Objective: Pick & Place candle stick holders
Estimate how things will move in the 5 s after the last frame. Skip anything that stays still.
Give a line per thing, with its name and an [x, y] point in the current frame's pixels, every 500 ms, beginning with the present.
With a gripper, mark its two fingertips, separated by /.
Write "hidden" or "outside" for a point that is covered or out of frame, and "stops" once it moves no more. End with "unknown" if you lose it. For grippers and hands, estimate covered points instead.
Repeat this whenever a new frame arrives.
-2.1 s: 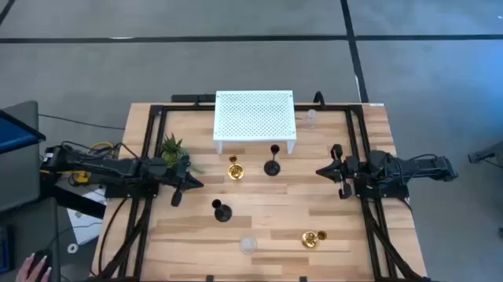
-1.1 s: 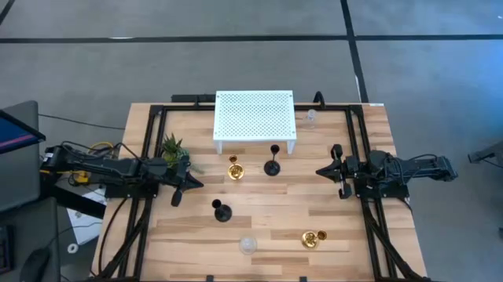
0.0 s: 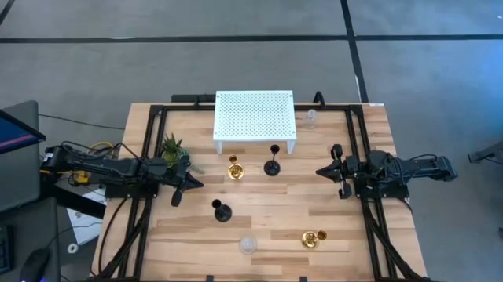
robot's left gripper: [203, 186]/[203, 186] [203, 186]/[203, 186] [204, 186]/[204, 186] [204, 186]/[204, 186] [204, 185]/[204, 185] [204, 185]/[204, 185] [205, 185]/[205, 185] [206, 180]/[206, 180] [208, 170]/[208, 170] [216, 165]/[216, 165] [217, 160]/[217, 160]
robot's right gripper: [316, 172]/[316, 172] [316, 172]/[316, 172] [316, 172]/[316, 172] [316, 172]/[316, 172] [316, 172]/[316, 172] [316, 172]/[316, 172] [316, 172]/[316, 172] [317, 167]/[317, 167] [325, 149]/[325, 149] [325, 142]/[325, 142] [328, 128]/[328, 128]

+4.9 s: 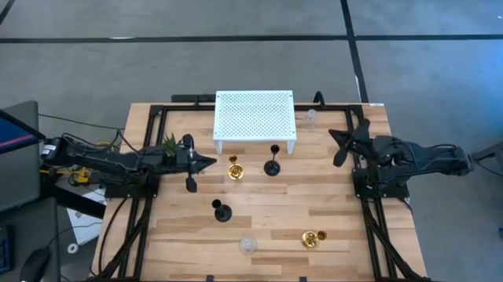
robot's right gripper: [329, 130]/[329, 130] [321, 131]/[321, 131] [315, 130]/[315, 130] [313, 132]/[313, 132] [310, 130]/[316, 124] [305, 120]/[315, 113] [304, 121]/[314, 114] [301, 116]/[311, 109] [300, 118]/[310, 111] [302, 111]/[307, 107] [305, 116]/[311, 112]

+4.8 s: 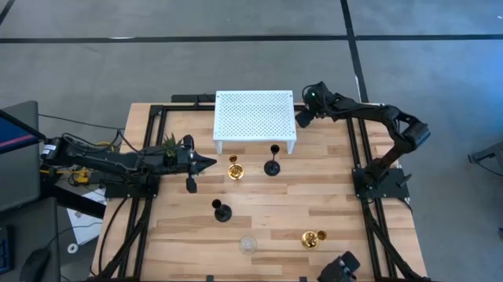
clear glass candle holder: [310, 120] [313, 120] [318, 122] [316, 109] hidden [281, 96] stops
robot's right gripper: [303, 113]/[308, 109] [308, 118]/[314, 114] [316, 123]/[321, 118] [313, 104]/[318, 98] [288, 93]/[292, 86] [277, 94]/[281, 87] [275, 95]/[278, 89] [274, 98]/[278, 92] [277, 95]/[283, 86] [276, 98]/[281, 87] [275, 89]/[281, 78]

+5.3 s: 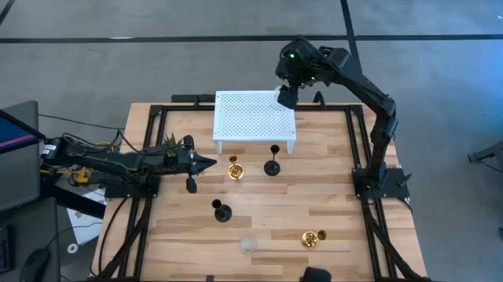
robot's right gripper: [281, 91]/[286, 79] [296, 95]/[297, 91] [311, 107]/[311, 107] [312, 125]/[312, 125] [306, 143]/[306, 143] [303, 150]/[303, 150] [300, 159]/[300, 159] [298, 168]/[298, 168] [290, 169]/[290, 169] [284, 169]/[284, 169] [274, 169]/[275, 166]

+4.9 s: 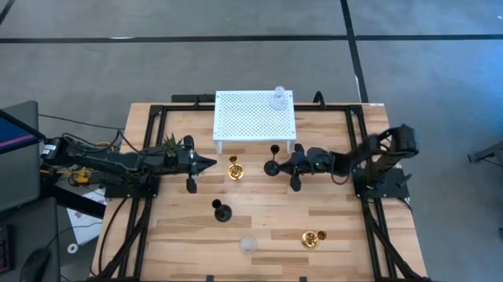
black candlestick holder: [273, 161] [273, 161] [272, 164] [270, 166] [270, 167] [270, 171] [270, 170] [275, 167] [276, 158] [272, 150] [268, 152]
robot's left gripper: [217, 161]/[217, 162] [217, 161]/[217, 162] [217, 161]/[217, 162] [217, 161]/[217, 162] [217, 161]/[217, 162] [217, 161]/[217, 162] [217, 161]/[217, 162] [217, 161]/[217, 162] [217, 161]/[217, 162] [218, 158]/[218, 158] [242, 151]/[242, 152]
robot's right gripper: [276, 168]/[276, 167] [271, 171]/[273, 163] [268, 171]/[269, 164] [268, 170]/[269, 166] [268, 169]/[269, 168] [268, 176]/[268, 173] [262, 176]/[262, 173] [266, 174]/[266, 174] [268, 164]/[268, 164] [263, 152]/[263, 152] [260, 158]/[260, 158]

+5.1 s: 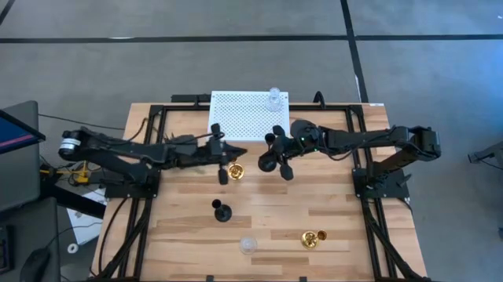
black candlestick holder: [268, 154] [268, 155] [268, 155] [268, 155] [268, 155] [268, 155] [268, 156] [266, 155] [255, 134] [246, 108] [244, 96]
robot's left gripper: [248, 149]/[248, 150] [259, 145]/[259, 149] [265, 146]/[266, 155] [267, 142]/[269, 150] [272, 144]/[274, 152] [273, 149]/[273, 150] [273, 150]/[273, 151] [272, 150]/[272, 150] [260, 129]/[260, 130] [247, 96]/[247, 97] [248, 84]/[248, 85]
robot's right gripper: [260, 159]/[260, 159] [260, 160]/[260, 160] [260, 160]/[260, 160] [260, 160]/[260, 160] [260, 159]/[260, 159] [260, 159]/[260, 159] [260, 160]/[259, 158] [275, 157]/[274, 154] [283, 158]/[283, 158] [289, 157]/[289, 157] [295, 154]/[295, 154]

